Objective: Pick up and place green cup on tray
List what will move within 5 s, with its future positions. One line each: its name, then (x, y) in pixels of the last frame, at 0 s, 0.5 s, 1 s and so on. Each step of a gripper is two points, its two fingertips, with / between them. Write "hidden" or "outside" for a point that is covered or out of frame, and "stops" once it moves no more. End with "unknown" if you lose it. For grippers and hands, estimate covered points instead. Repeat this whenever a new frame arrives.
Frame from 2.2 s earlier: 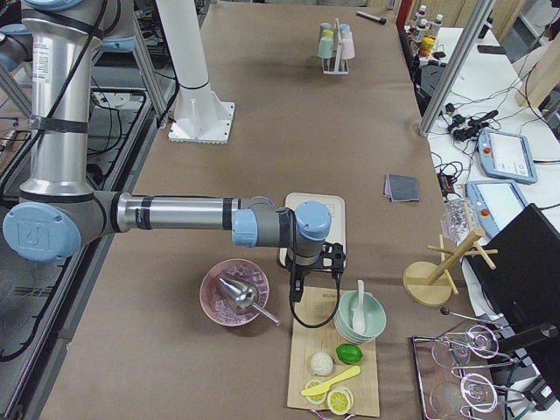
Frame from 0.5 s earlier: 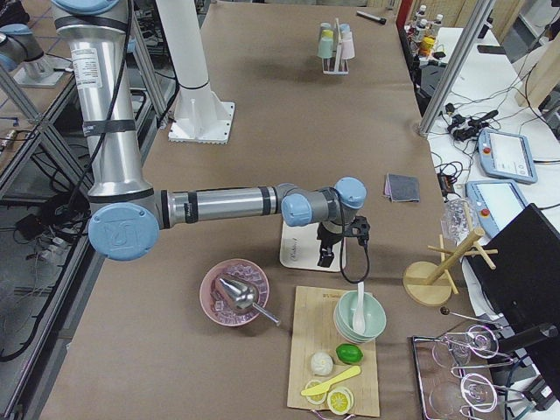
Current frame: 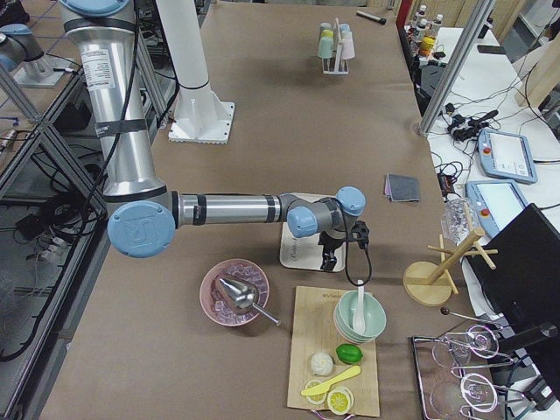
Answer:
cream rectangular tray: (313, 231) (313, 231) (313, 231) (313, 231) (313, 231) (313, 231) (313, 231) (312, 229) (311, 228) (317, 226) (322, 212)
robot's left gripper: outside outside/(324, 4) (331, 22)/(317, 31) (327, 31)/(310, 39) (314, 37)/(301, 41) (313, 43)/(304, 42) (316, 53)/(309, 49) (318, 54)/(312, 48) (321, 56)/(314, 49) (325, 54)/(318, 47) (329, 55)/(321, 48)
robot's right gripper: (321, 246)/(323, 269) (319, 249)/(322, 269) (319, 254)/(320, 273) (311, 263)/(312, 278) (310, 267)/(310, 277) (309, 269)/(309, 275) (309, 269)/(309, 275) (308, 271)/(308, 272) (308, 265)/(308, 267) (312, 259)/(312, 261) (315, 249)/(315, 251)

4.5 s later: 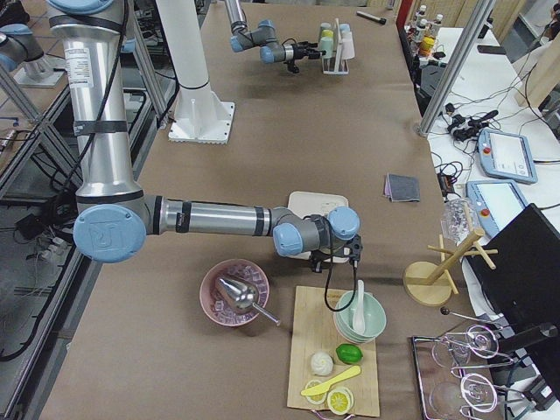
cream rectangular tray: (317, 226) (322, 212) (329, 189) (330, 165) (325, 145) (319, 124) (313, 116) (306, 112) (299, 108) (300, 115) (300, 115)
green cup: (326, 47) (326, 47) (326, 47) (326, 44) (326, 38) (326, 32) (328, 31) (329, 31) (330, 32) (323, 52) (316, 69)
robot's left gripper: (325, 54)/(318, 47) (329, 55)/(321, 48) (330, 56)/(323, 48) (332, 53)/(326, 47) (333, 49)/(327, 43) (331, 40)/(325, 34) (333, 27)/(327, 22) (337, 15)/(332, 16) (337, 29)/(331, 38) (331, 50)/(323, 62) (325, 71)/(315, 80)
robot's right gripper: (312, 259)/(312, 261) (315, 249)/(315, 251) (325, 229)/(325, 230) (334, 199)/(334, 200) (332, 171)/(332, 172) (319, 148)/(319, 149) (309, 135)/(309, 136) (302, 130)/(302, 131) (296, 129)/(296, 130) (297, 131)/(297, 134) (304, 125)/(302, 140)

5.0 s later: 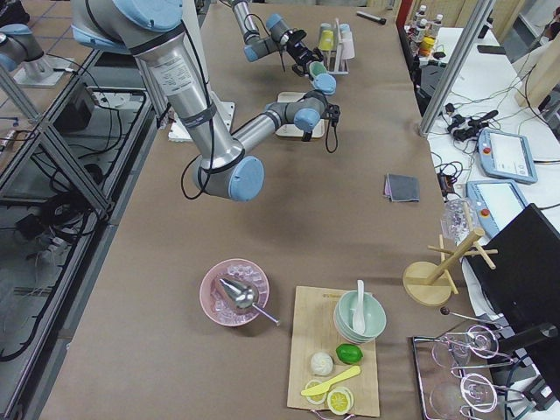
green cup: (316, 71) (309, 82) (304, 93) (305, 100) (306, 102) (307, 106) stops
robot's left gripper: (325, 72)/(314, 81) (317, 84)/(306, 89) (312, 95)/(300, 98) (313, 102)/(302, 105) (314, 103)/(303, 107) (315, 103)/(302, 107) (316, 101)/(300, 106) (324, 88)/(308, 94) (352, 68)/(338, 79) (371, 34)/(364, 47) (361, 6)/(360, 15)
robot's right gripper: (305, 125)/(304, 141) (314, 140)/(315, 158) (312, 164)/(315, 183) (304, 192)/(309, 213) (297, 226)/(306, 250) (289, 248)/(296, 274) (284, 262)/(287, 291) (279, 271)/(280, 301) (275, 275)/(275, 306) stops

